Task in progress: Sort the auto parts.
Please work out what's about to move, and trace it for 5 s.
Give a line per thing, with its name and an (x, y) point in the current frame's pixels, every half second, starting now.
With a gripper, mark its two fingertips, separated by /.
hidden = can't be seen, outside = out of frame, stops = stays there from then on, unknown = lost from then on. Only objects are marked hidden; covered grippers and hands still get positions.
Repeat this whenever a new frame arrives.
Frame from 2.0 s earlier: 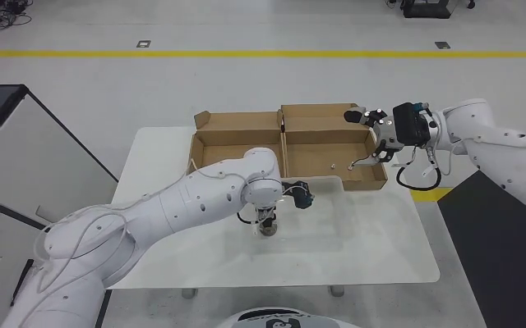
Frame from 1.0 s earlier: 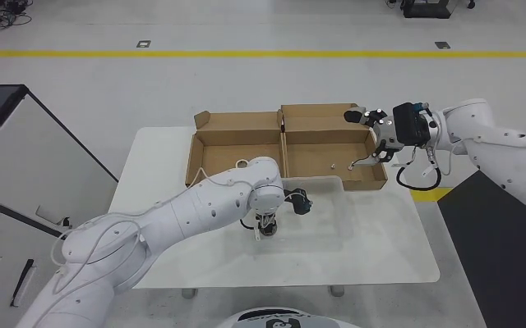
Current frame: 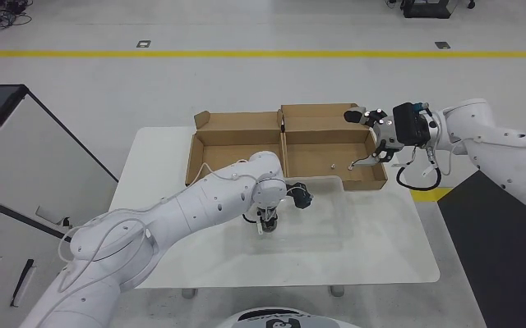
round metal flange: (268, 224) (268, 224) (268, 224) (268, 224) (268, 224) (268, 224) (270, 222) (277, 212) (283, 201) (279, 197) (272, 189)
robot's left gripper: (265, 211)/(269, 230) (264, 214)/(267, 233) (263, 213)/(267, 233) (263, 212)/(267, 231) (264, 214)/(267, 233) (264, 214)/(267, 232) (265, 218)/(267, 224) (274, 208)/(275, 214) (279, 195)/(280, 202) (275, 193)/(276, 200) (268, 186)/(271, 192)

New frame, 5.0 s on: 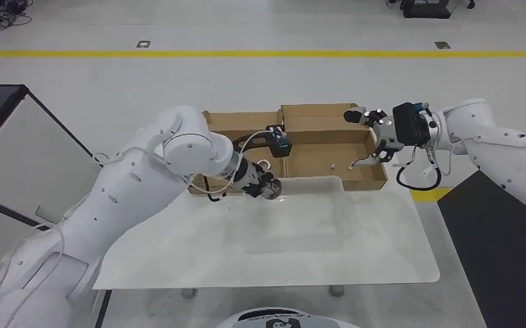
round metal flange: (271, 189) (259, 177) (242, 159) (217, 151) (205, 162) (150, 170) (152, 161) (141, 152) (84, 149) (114, 164) (72, 166)
robot's left gripper: (267, 185)/(269, 192) (262, 174)/(264, 180) (246, 159)/(242, 164) (219, 155)/(209, 161) (223, 159)/(213, 165) (137, 166)/(113, 173) (120, 159)/(97, 166) (154, 153)/(136, 159) (102, 149)/(79, 157) (118, 162)/(97, 170) (90, 166)/(66, 174)

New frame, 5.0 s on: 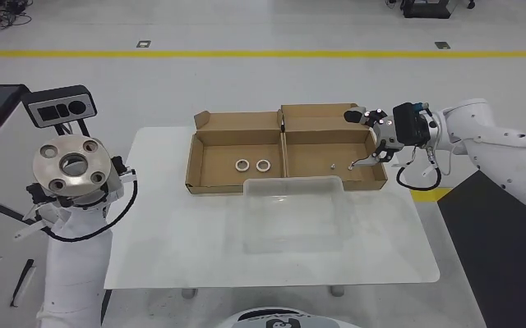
round metal flange: (72, 166) (121, 159) (169, 152) (250, 152) (266, 152) (265, 144) (246, 144) (239, 148) (230, 154) (224, 160) (218, 166)
robot's left gripper: (90, 166)/(66, 174) (90, 166)/(66, 174) (179, 152)/(164, 158) (255, 155)/(252, 159) (269, 160)/(269, 164) (262, 146)/(265, 148) (242, 144)/(246, 147) (236, 147)/(240, 150) (226, 152)/(230, 156) (217, 159)/(221, 163) (212, 164)/(216, 168)

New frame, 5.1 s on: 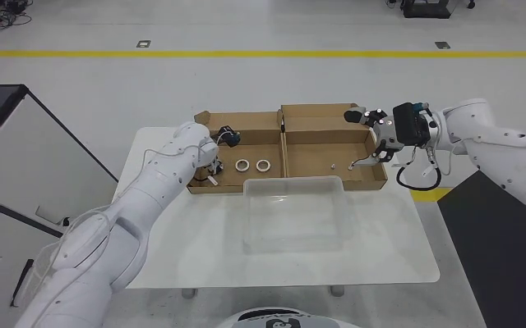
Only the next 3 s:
robot's left gripper: (212, 165)/(215, 169) (205, 148)/(226, 172) (241, 149)/(259, 177) (256, 155)/(262, 194) (237, 147)/(236, 197) stops

